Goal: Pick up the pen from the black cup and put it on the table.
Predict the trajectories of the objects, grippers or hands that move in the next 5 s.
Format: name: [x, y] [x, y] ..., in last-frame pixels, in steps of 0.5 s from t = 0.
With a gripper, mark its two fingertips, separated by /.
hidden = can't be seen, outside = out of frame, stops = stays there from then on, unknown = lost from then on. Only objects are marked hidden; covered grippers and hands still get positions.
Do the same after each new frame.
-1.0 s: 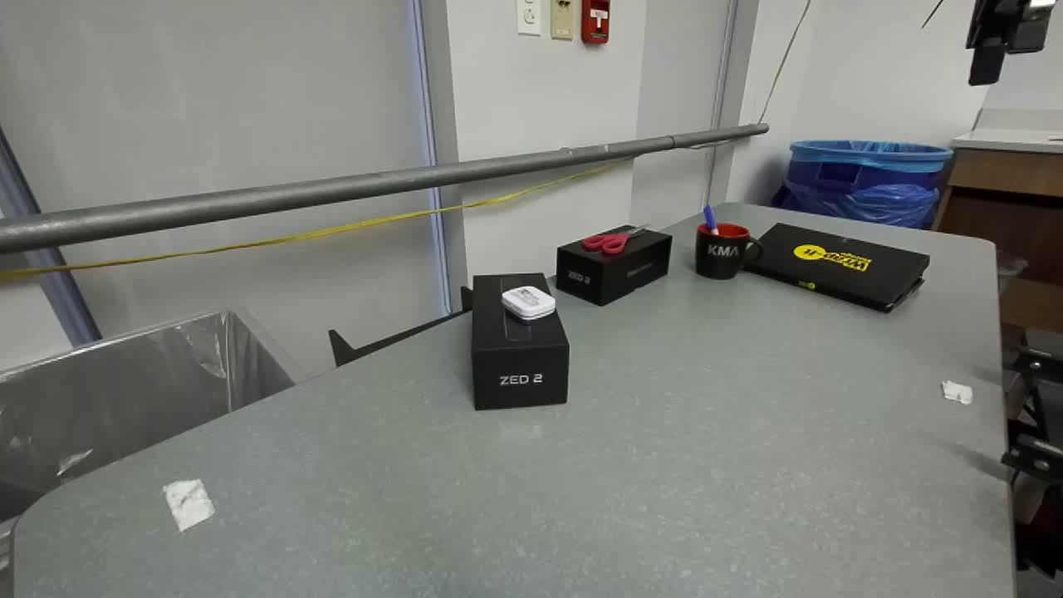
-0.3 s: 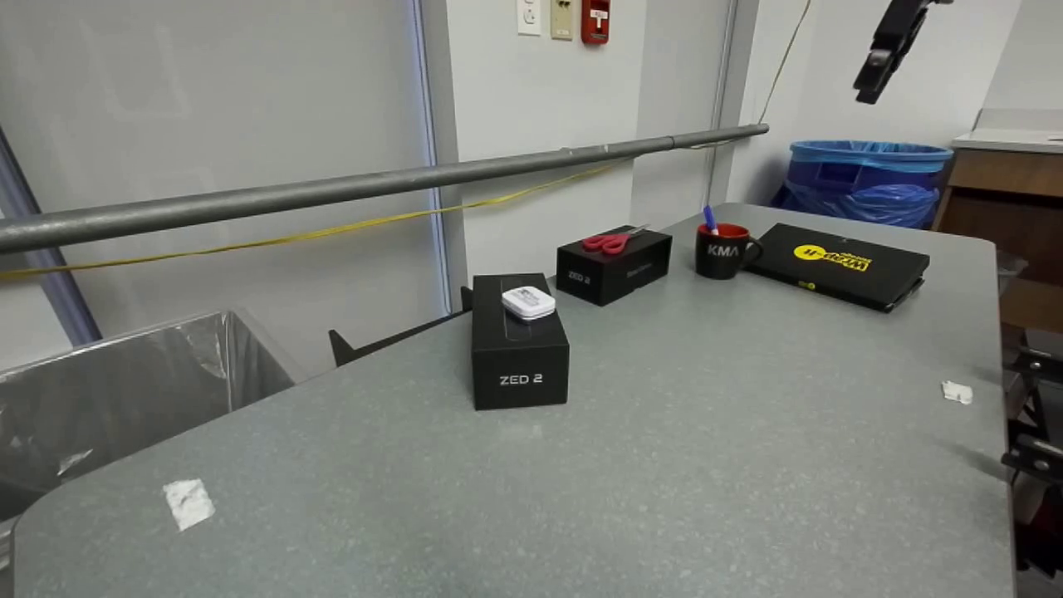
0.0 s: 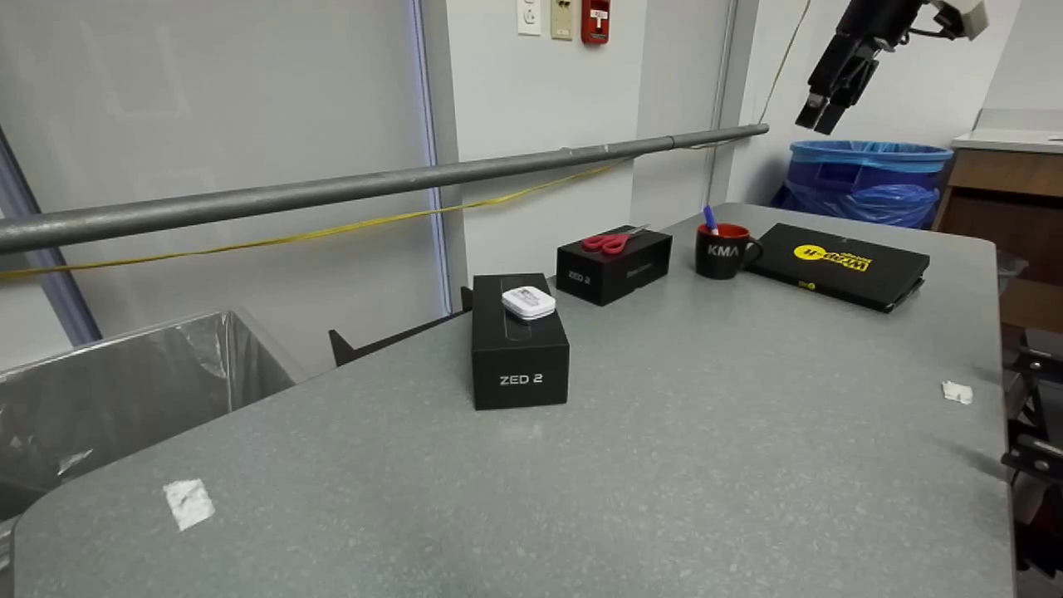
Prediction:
white pen with blue cap: [716, 238] [716, 238] [716, 238] [716, 238] [716, 238] [716, 238] [716, 238] [717, 205] [723, 180] [738, 238] [754, 296]
gripper: [804, 126]/[822, 133] [786, 132]/[808, 138] [744, 168]/[774, 168] [708, 205]/[741, 201] [689, 209]/[726, 208] [693, 210]/[718, 208] [696, 211]/[709, 208] [702, 177]/[710, 174] [708, 153]/[717, 149] [708, 216]/[722, 210] [708, 279]/[727, 271]

